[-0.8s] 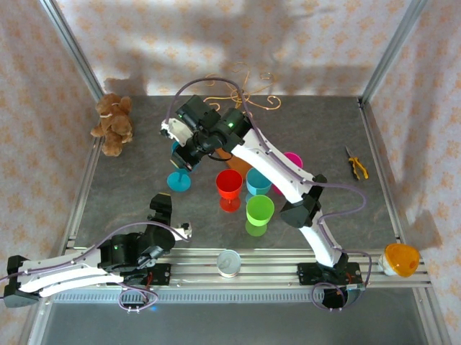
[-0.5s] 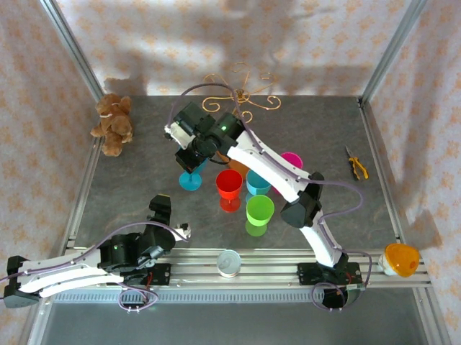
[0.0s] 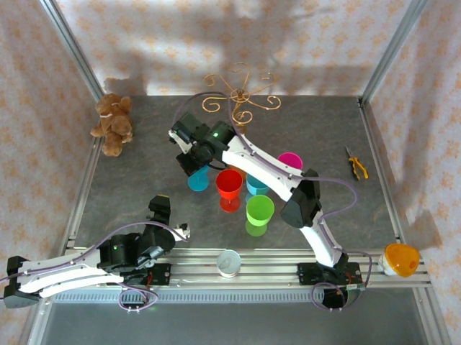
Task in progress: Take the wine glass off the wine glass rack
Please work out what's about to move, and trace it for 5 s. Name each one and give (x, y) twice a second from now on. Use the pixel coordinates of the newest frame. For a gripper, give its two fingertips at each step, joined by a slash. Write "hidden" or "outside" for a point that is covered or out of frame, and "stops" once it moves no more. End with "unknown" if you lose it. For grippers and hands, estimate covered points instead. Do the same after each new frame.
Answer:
robot's left gripper: (166, 196)/(164, 213) (166, 196)/(164, 213) (166, 197)/(164, 214) (166, 197)/(165, 214) (167, 197)/(165, 214) (167, 197)/(165, 214) (168, 197)/(166, 215) (164, 177)/(172, 197) (142, 145)/(172, 160) (130, 142)/(160, 139) (127, 150)/(154, 144)
robot's right gripper: (188, 165)/(188, 165) (190, 166)/(190, 166) (193, 168)/(193, 168) (191, 168)/(193, 167) (190, 171)/(195, 168) (188, 173)/(197, 167) (184, 162)/(197, 155) (201, 143)/(218, 135) (278, 134)/(302, 131) (325, 140)/(347, 149) (324, 153)/(345, 161)

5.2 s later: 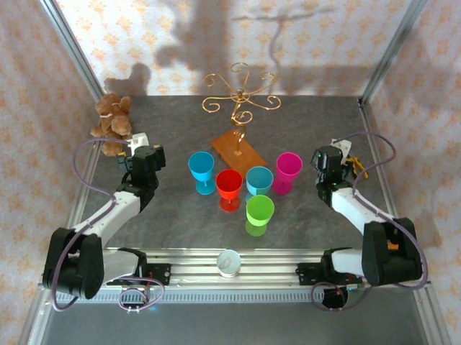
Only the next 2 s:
robot's left gripper: (125, 153)/(152, 148) (128, 166)/(153, 161) (133, 162)/(158, 157) stops
robot's right gripper: (324, 153)/(344, 160) (317, 157)/(338, 163) stops

